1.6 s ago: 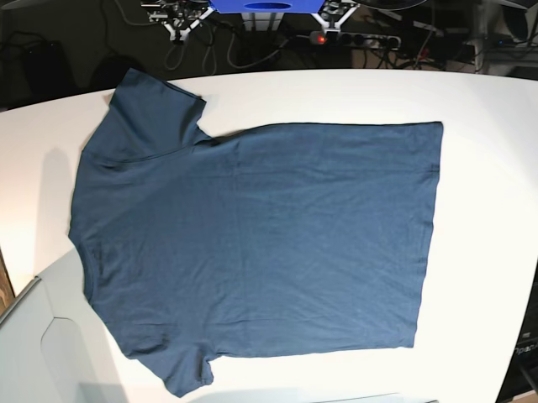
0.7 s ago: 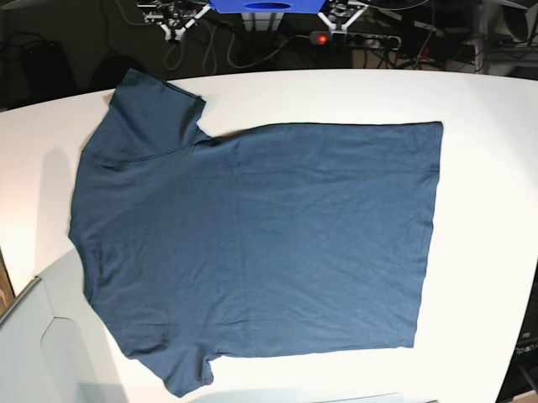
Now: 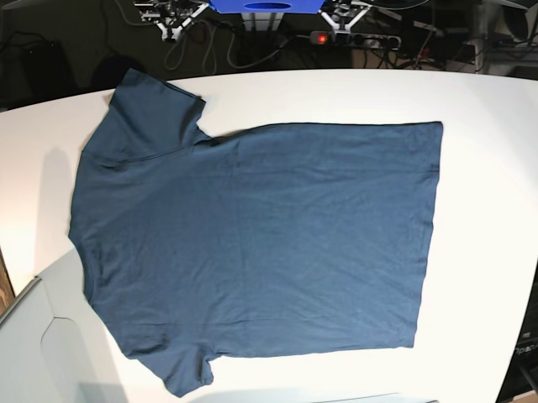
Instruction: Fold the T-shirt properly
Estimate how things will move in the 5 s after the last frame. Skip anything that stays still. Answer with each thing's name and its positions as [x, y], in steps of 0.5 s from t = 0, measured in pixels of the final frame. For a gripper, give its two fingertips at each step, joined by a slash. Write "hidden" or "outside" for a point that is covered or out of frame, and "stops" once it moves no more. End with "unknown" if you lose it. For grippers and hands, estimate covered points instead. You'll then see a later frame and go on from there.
robot's left gripper: [336, 9]/[336, 9] [351, 10]/[351, 10] [368, 11]/[368, 11] [389, 32]/[389, 32] [435, 83]/[435, 83] [464, 116]/[442, 116] [473, 129]/[455, 132] [455, 128]/[438, 132] [448, 128]/[437, 130] [441, 129]/[439, 129] [441, 129]/[440, 129]
robot's right gripper: [176, 12]/[175, 12] [173, 6]/[172, 6] [158, 6]/[157, 6] [131, 31]/[130, 31] [102, 77]/[100, 77] [125, 108]/[99, 112] [123, 118]/[97, 122] [123, 112]/[97, 116] [123, 112]/[97, 116] [103, 118]/[77, 119] [105, 113]/[81, 113]

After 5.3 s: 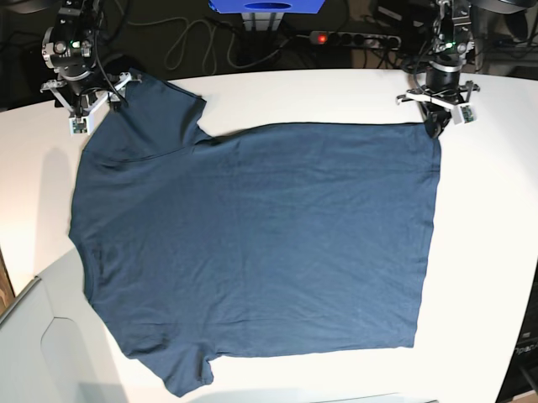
dark blue T-shirt: [241, 235] [241, 235] [241, 235] [241, 231] [243, 225] [248, 222] [249, 220] [249, 218] [249, 217] [251, 215] [254, 213]
robot's left gripper: [441, 129]/[439, 129] [441, 129]/[440, 129] [441, 129]/[440, 129] [440, 123]/[439, 123] [452, 111]/[451, 112] [452, 112]/[450, 112] [452, 113]/[450, 113] [452, 113]/[450, 114] [453, 105]/[451, 105] [462, 102]/[460, 102] [461, 102]/[460, 102]
robot's right gripper: [105, 116]/[79, 115] [111, 114]/[86, 115] [118, 119]/[112, 120] [96, 112]/[95, 112] [101, 106]/[100, 107] [127, 103]/[107, 110] [126, 105]/[106, 112] [110, 105]/[109, 106] [107, 98]/[105, 99] [119, 98]/[117, 98] [122, 96]/[121, 97]

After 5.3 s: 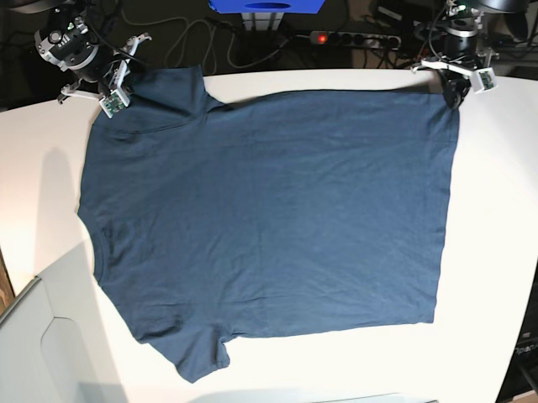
dark blue T-shirt: [256, 212] [256, 212] [255, 211] [254, 209] [253, 207] [253, 207] [253, 207] [253, 207] [253, 207] [253, 208] [252, 228]
robot's left gripper: [462, 102]/[460, 103] [462, 102]/[460, 102] [462, 102]/[460, 102] [461, 95]/[459, 95] [458, 92]/[456, 92] [458, 92]/[457, 92] [458, 92]/[457, 92] [459, 92]/[457, 92] [459, 92]/[457, 93] [459, 93]/[458, 93] [463, 119]/[462, 120]
robot's right gripper: [122, 99]/[121, 100] [131, 93]/[114, 103] [123, 101]/[122, 102] [92, 105]/[90, 105] [110, 98]/[108, 99] [144, 112]/[143, 112] [143, 108]/[125, 123] [141, 101]/[120, 116] [131, 107]/[123, 113] [120, 113]/[119, 114] [106, 151]/[105, 152]

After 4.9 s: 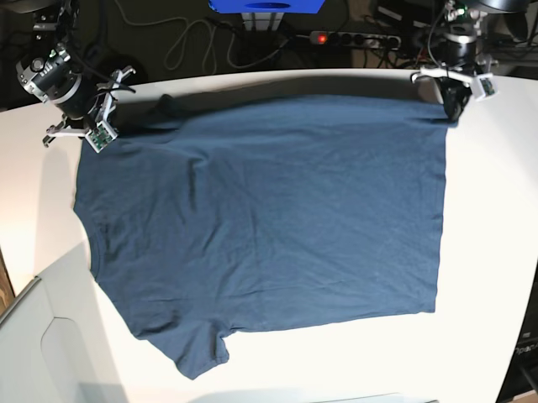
dark blue T-shirt: [252, 217] [255, 244] [258, 251] [258, 252] [259, 253] [259, 254] stops
robot's left gripper: [462, 111]/[461, 111] [473, 155]/[472, 156] [477, 197]/[475, 197] [479, 205]/[477, 205] [470, 220]/[469, 220] [474, 222]/[467, 224] [480, 201]/[468, 205] [474, 168]/[455, 177] [466, 174]/[449, 181] [458, 177]/[456, 177] [458, 175]/[456, 175]
robot's right gripper: [110, 142]/[109, 142] [109, 195]/[108, 195] [121, 232]/[120, 232] [127, 252]/[126, 253] [139, 255]/[138, 255] [141, 253]/[133, 259] [126, 245]/[106, 256] [118, 235]/[97, 246] [84, 231]/[62, 241] [81, 209]/[61, 217] [94, 208]/[75, 214]

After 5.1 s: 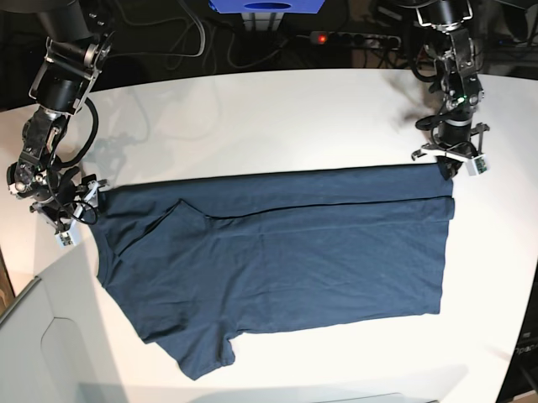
dark blue T-shirt: [264, 254] [258, 248] [252, 241] [251, 237] [250, 234] [248, 200] [245, 176] [245, 173] stops
robot's left gripper: [458, 175]/[456, 175] [459, 174]/[457, 175] [471, 200]/[470, 201] [476, 216]/[475, 217] [465, 182]/[464, 182] [463, 133]/[462, 134] [456, 97]/[455, 97] [453, 86]/[452, 86] [472, 104]/[450, 109] [498, 164]/[475, 172] [480, 232]/[457, 241]
robot's right gripper: [96, 210]/[77, 214] [86, 204]/[84, 205] [60, 219]/[57, 220] [65, 238]/[62, 239] [60, 196]/[57, 198] [60, 153]/[57, 155] [61, 127]/[58, 129] [61, 124]/[58, 125] [46, 139]/[24, 147] [76, 195]/[54, 203] [87, 221]/[66, 228]

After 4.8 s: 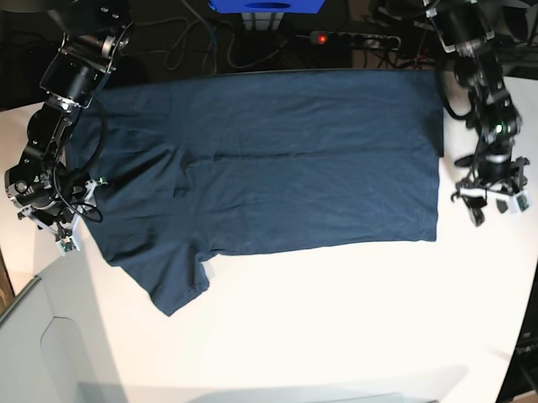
dark blue T-shirt: [245, 170] [245, 170] [245, 170] [245, 170] [245, 170] [244, 170] [244, 163] [245, 155] [238, 141] [238, 137] [239, 135]
robot's left gripper: [508, 208]/[486, 219] [457, 241]/[434, 248] [442, 242]/[440, 242] [442, 241]/[441, 241] [442, 240]/[441, 241] [442, 241]/[441, 241] [450, 247]/[449, 247] [460, 226]/[459, 226] [459, 183]/[458, 184] [461, 169]/[460, 170] [458, 163]/[457, 163]
robot's right gripper: [83, 215]/[62, 221] [91, 222]/[70, 230] [107, 245]/[87, 252] [126, 284]/[107, 287] [116, 270]/[97, 271] [106, 267]/[104, 267] [84, 263]/[82, 263] [78, 237]/[76, 237] [66, 218]/[64, 218] [71, 205]/[70, 205] [71, 194]/[69, 194]

